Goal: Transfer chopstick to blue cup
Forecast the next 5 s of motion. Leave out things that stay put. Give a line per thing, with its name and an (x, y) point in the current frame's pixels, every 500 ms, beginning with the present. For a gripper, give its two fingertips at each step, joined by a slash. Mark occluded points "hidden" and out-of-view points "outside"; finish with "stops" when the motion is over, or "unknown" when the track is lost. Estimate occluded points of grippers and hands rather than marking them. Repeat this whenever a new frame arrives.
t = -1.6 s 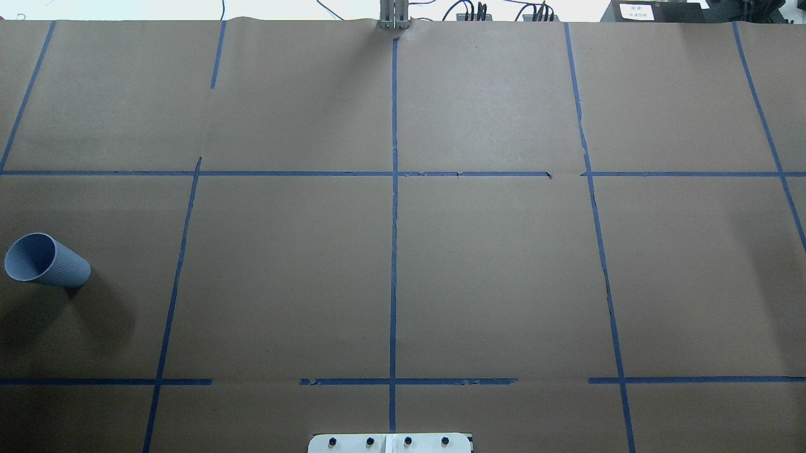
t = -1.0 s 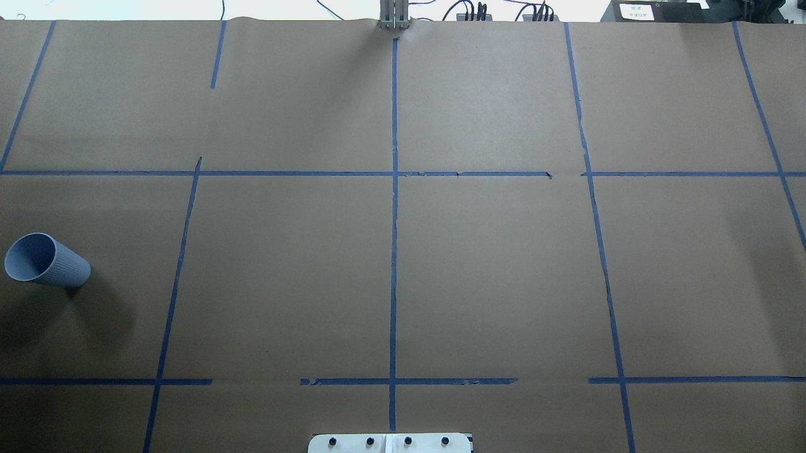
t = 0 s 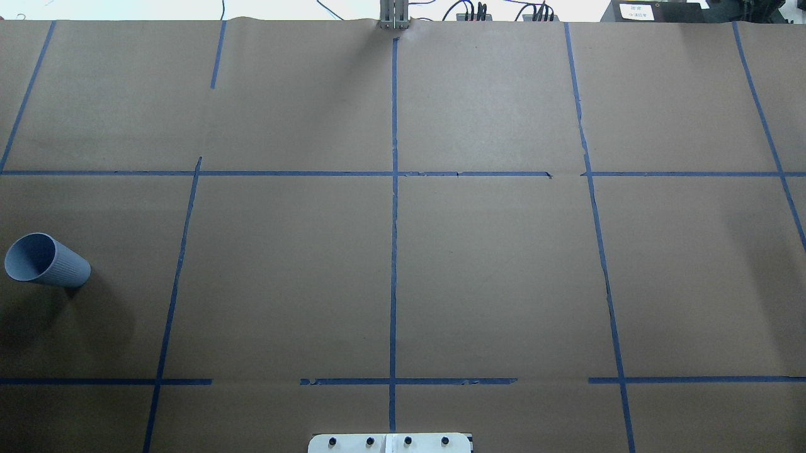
blue cup: (48, 260) (48, 260) (48, 260) (48, 260) (49, 260) (61, 250) (133, 231) (257, 209) (340, 213) (393, 234) (395, 240)
robot's left gripper: outside outside/(17, 207) outside/(39, 237) (10, 248)/(51, 250) (31, 258)/(60, 261) (53, 256)/(54, 256) (103, 214)/(105, 214) (244, 191)/(246, 191) (353, 224)/(355, 224) (380, 243)/(382, 243) (378, 248)/(381, 247)

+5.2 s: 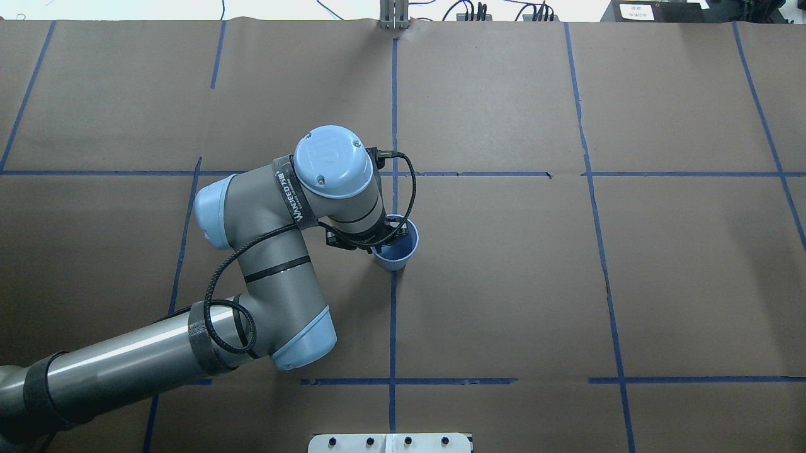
robot's left gripper: (376, 250)/(383, 249) (360, 242)/(392, 238) (251, 192)/(306, 195) (65, 150)/(118, 163) outside outside stops

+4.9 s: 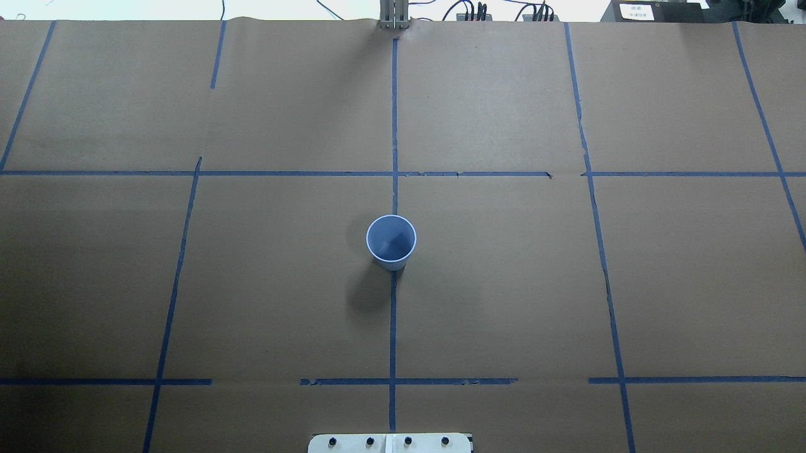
pink chopstick: hidden hidden hidden hidden hidden hidden hidden (674, 167) (564, 183) (469, 216) (410, 223)
robot's right gripper: outside outside outside outside outside outside outside (667, 118)/(672, 118) (559, 132)/(564, 133) (478, 172)/(483, 173) (411, 180)/(416, 181)

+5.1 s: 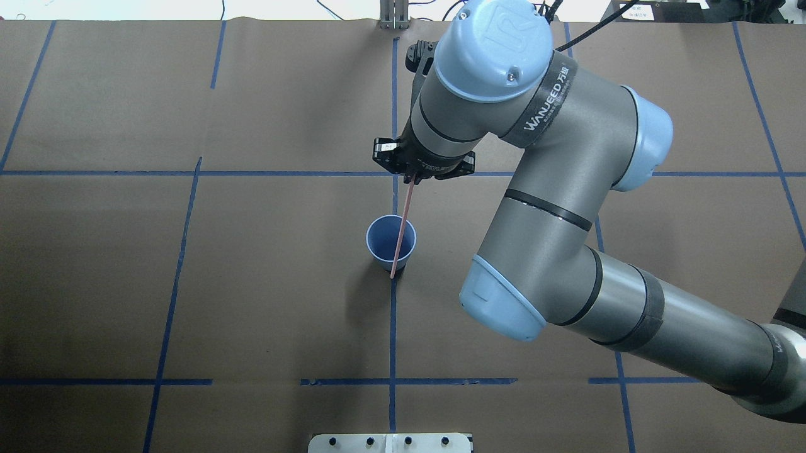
robot's right gripper: (409, 177)/(414, 178) (421, 153)/(426, 154) (416, 165)/(421, 166) (406, 179)/(411, 180) (404, 180)/(410, 181) (391, 179)/(420, 183) (413, 154)/(467, 157) (522, 120)/(574, 115) (678, 133)/(726, 119) outside outside

